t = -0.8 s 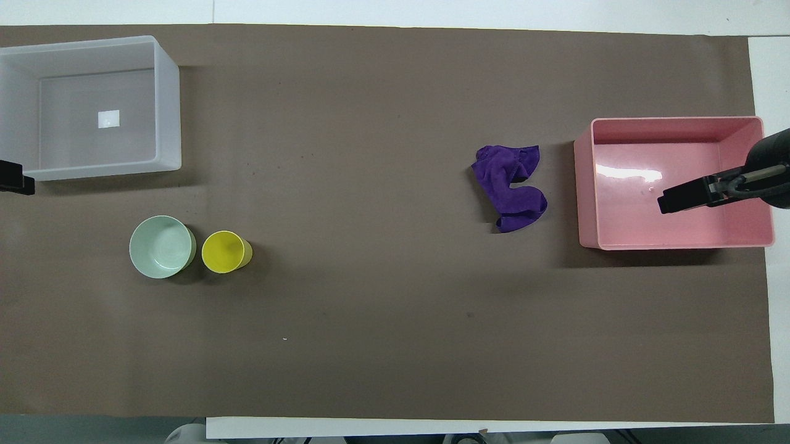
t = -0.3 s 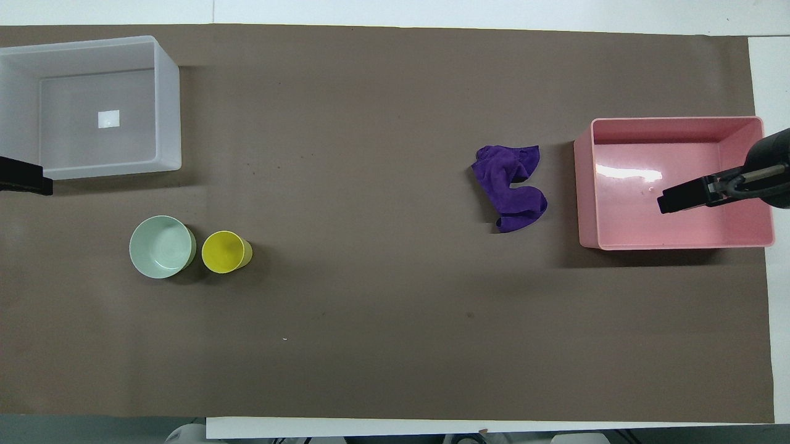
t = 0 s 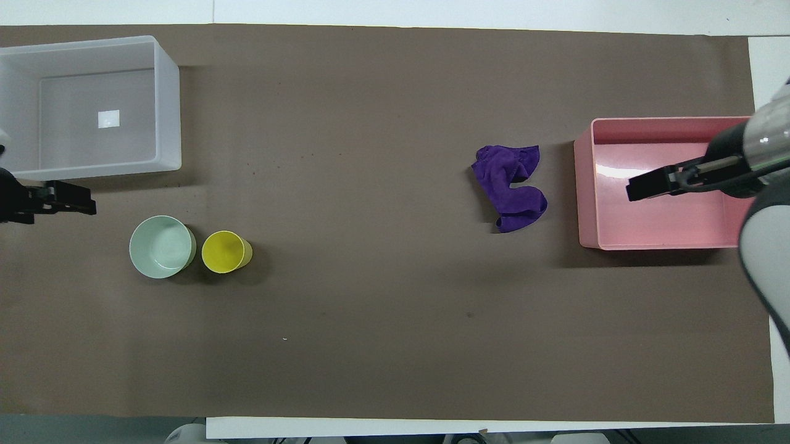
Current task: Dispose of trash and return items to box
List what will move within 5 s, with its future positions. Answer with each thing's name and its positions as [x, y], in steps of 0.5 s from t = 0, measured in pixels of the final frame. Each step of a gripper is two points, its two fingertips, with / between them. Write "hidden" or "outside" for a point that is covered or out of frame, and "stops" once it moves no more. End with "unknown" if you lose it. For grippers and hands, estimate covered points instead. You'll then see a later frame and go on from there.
pale green bowl: [163, 247] [163, 247] [151, 241] [121, 202] [92, 124] [115, 104] stops
yellow cup: [227, 252] [227, 252] [227, 252] [227, 252] [227, 252] [227, 252] [227, 252] [227, 252] [227, 252] [225, 248] [171, 198]
purple cloth: [510, 186] [510, 186] [510, 186] [511, 186] [524, 181] [582, 178] [663, 189] [648, 196] [633, 200] stops
robot's left gripper: [87, 206]/[29, 215] [159, 257]/[116, 267] [153, 260]/[144, 262] [85, 226]/[83, 227] [65, 116]/[63, 116] [95, 117]/[91, 119] [75, 92]/[35, 113] [186, 202]/[136, 216] [225, 256]/[193, 266] [209, 253]/[208, 253] [173, 217]/[171, 218]
robot's right gripper: [695, 181]/[634, 193] [578, 154]/[529, 168] [519, 163]/[478, 176] [505, 178]/[486, 183] [512, 170]/[506, 172] [584, 164]/[576, 165] [664, 174]/[658, 175] [644, 191]/[636, 191] [660, 178]/[618, 183] [669, 171]/[618, 178] [710, 187]/[652, 195]

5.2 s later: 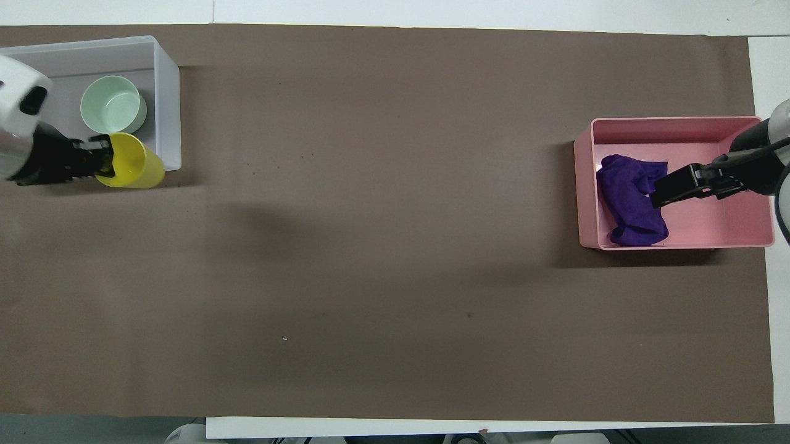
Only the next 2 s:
yellow cup: [128, 162] [82, 114] [99, 104] [106, 107] [104, 110]
robot's left gripper: [116, 177]/[114, 177] [50, 118]/[48, 118] [73, 108]/[71, 108] [93, 112]/[83, 117] [76, 97]/[26, 115]

